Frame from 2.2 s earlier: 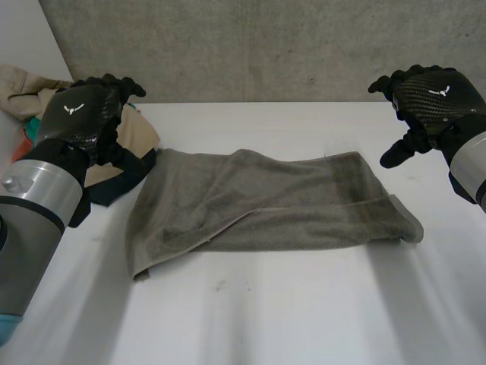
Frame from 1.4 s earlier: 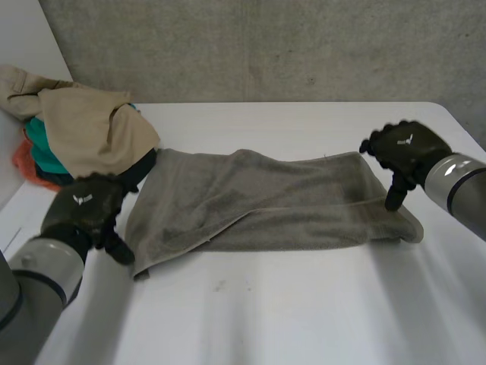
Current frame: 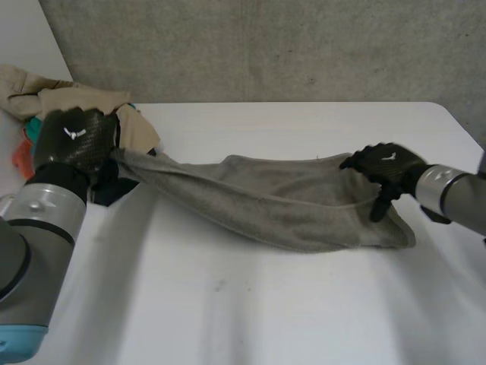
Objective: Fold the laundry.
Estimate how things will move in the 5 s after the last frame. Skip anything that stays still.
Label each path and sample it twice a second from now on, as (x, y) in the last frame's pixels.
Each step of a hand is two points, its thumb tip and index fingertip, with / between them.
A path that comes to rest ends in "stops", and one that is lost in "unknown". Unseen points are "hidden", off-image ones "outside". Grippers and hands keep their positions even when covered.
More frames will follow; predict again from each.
grey towel: (277, 199) (258, 196) (229, 192) (229, 204) (273, 222) (283, 213) (292, 203) (293, 193) (283, 184) (282, 179) (301, 204)
left robot hand: (112, 169)/(115, 148) (110, 149)/(114, 127) (110, 122)/(115, 99) (126, 144)/(133, 121) (147, 207)/(157, 186) (145, 204)/(157, 182) (144, 201)/(157, 179) (143, 180)/(155, 157) (143, 141)/(153, 118) (136, 139)/(146, 116) (140, 176)/(153, 156)
right robot hand: (375, 218)/(342, 166) (365, 217)/(335, 169) (329, 215)/(307, 176) (330, 209)/(313, 184) (403, 205)/(377, 180) (404, 204)/(376, 173) (405, 203)/(375, 167) (400, 217)/(373, 179) (390, 243)/(374, 212) (422, 200)/(412, 185) (474, 182)/(454, 162)

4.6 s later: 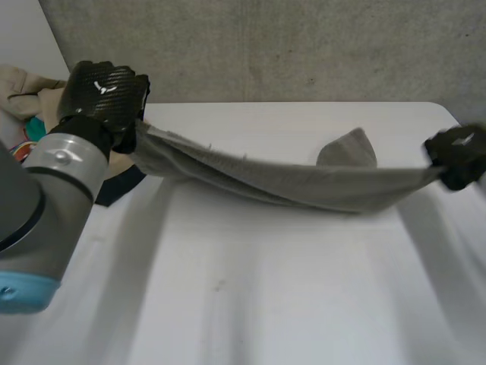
grey towel: (289, 176) (304, 211) (278, 161) (273, 164) (295, 230) (287, 219) (281, 211) (281, 211) (282, 212) (290, 216) (292, 221)
left robot hand: (129, 144)/(141, 122) (143, 184)/(156, 164) (143, 164)/(153, 146) (142, 185)/(152, 167) (142, 246)/(155, 222) (151, 219)/(163, 174) (157, 198)/(170, 134) (157, 200)/(170, 128) (161, 207)/(176, 134) (158, 203)/(173, 126) (179, 193)/(196, 116)
right robot hand: (445, 179)/(434, 163) (481, 182)/(459, 161) (436, 159)/(420, 140) (424, 172)/(410, 154) (451, 226)/(431, 203) (436, 225)/(411, 187) (436, 224)/(413, 174) (475, 222)/(471, 182) (411, 227)/(398, 210) (302, 225)/(290, 210) (299, 222)/(269, 176)

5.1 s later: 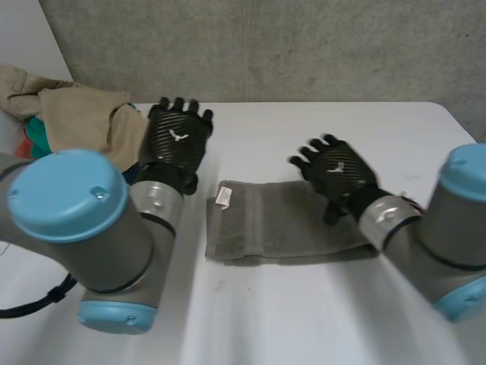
grey towel: (290, 221) (285, 218) (284, 222) (286, 227) (287, 227) (285, 226) (313, 213) (389, 180) (450, 155) (454, 158) (456, 159)
left robot hand: (190, 190)/(208, 113) (188, 201)/(207, 123) (221, 214)/(240, 141) (246, 231)/(264, 162) (234, 239)/(255, 167) (238, 235)/(264, 157) (240, 232)/(266, 155) (244, 224)/(270, 147) (238, 205)/(262, 126) (192, 144)/(211, 58) (65, 141)/(80, 82)
right robot hand: (330, 221)/(292, 160) (287, 212)/(267, 184) (294, 222)/(278, 184) (326, 235)/(306, 172) (327, 247)/(310, 186) (310, 268)/(297, 209) (335, 241)/(326, 200) (414, 194)/(412, 161) (459, 159)/(457, 127) (370, 172)/(342, 113) (356, 255)/(308, 192)

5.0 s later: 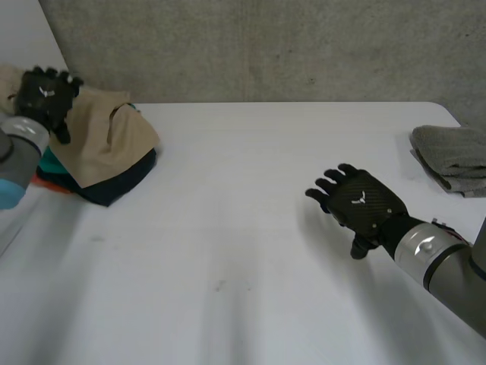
khaki shorts: (82, 122) (173, 162) (235, 207) (252, 227) (252, 227) (260, 221) (273, 224) (281, 239) (270, 230) (292, 113) (283, 106)
left robot hand: (65, 141)/(80, 82) (200, 171)/(219, 135) (215, 182)/(239, 121) (137, 213)/(151, 144) (102, 224)/(105, 160) (128, 221)/(136, 158) (166, 215)/(179, 170) (190, 207)/(201, 179) (182, 189)/(191, 163) (114, 6)/(129, 0) (169, 11)/(181, 2)
right robot hand: (356, 255)/(308, 192) (407, 214)/(374, 142) (402, 190)/(371, 115) (290, 184)/(248, 121) (209, 183)/(175, 141) (266, 160)/(244, 129) (365, 174)/(333, 127) (373, 189)/(342, 106) (332, 202)/(320, 173) (472, 4)/(456, 0) (381, 27)/(372, 8)

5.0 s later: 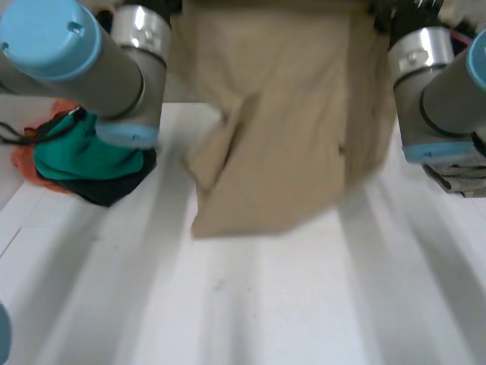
khaki shorts: (283, 106) (273, 138) (273, 169) (281, 243) (308, 230) (300, 205) (297, 203) (295, 200) (292, 199) (291, 204) (287, 209)
left robot hand: (169, 11)/(181, 2) (185, 146)/(197, 125) (191, 217)/(209, 189) (185, 319)/(209, 293) (222, 217)/(238, 190) (234, 156)/(247, 114) (221, 175)/(237, 121) (207, 194)/(227, 129) (203, 211)/(226, 137) (236, 214)/(257, 149) (250, 209)/(269, 153)
right robot hand: (381, 27)/(372, 8) (345, 146)/(333, 125) (370, 212)/(359, 190) (410, 298)/(380, 272) (410, 224)/(387, 199) (381, 176)/(368, 132) (332, 191)/(319, 156) (282, 205)/(270, 179) (255, 217)/(243, 193) (317, 218)/(300, 171) (345, 222)/(323, 164)

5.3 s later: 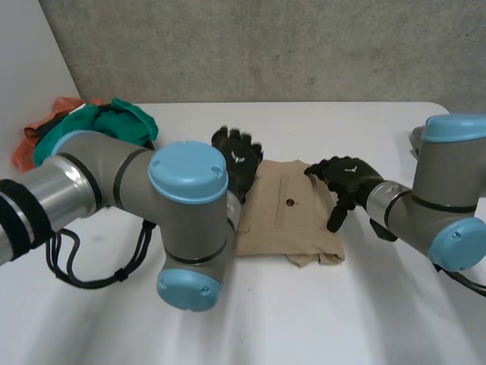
khaki shorts: (283, 211) (283, 215) (281, 214) (279, 211) (277, 207) (310, 165) (458, 80) (464, 114) (470, 148) (471, 154) (471, 154)
left robot hand: (243, 199)/(258, 148) (252, 237)/(272, 179) (254, 198)/(283, 126) (256, 199)/(290, 122) (259, 217)/(296, 138) (264, 213)/(305, 131) (291, 199)/(345, 106) (290, 204)/(343, 112) (289, 208)/(341, 118) (226, 157)/(258, 65) (131, 90)/(131, 0)
right robot hand: (332, 228)/(306, 172) (319, 235)/(301, 179) (338, 204)/(317, 138) (330, 217)/(304, 156) (314, 244)/(282, 192) (335, 178)/(310, 149) (444, 87)/(401, 75) (463, 119)/(437, 97) (482, 150)/(473, 119) outside (380, 136)/(352, 56)

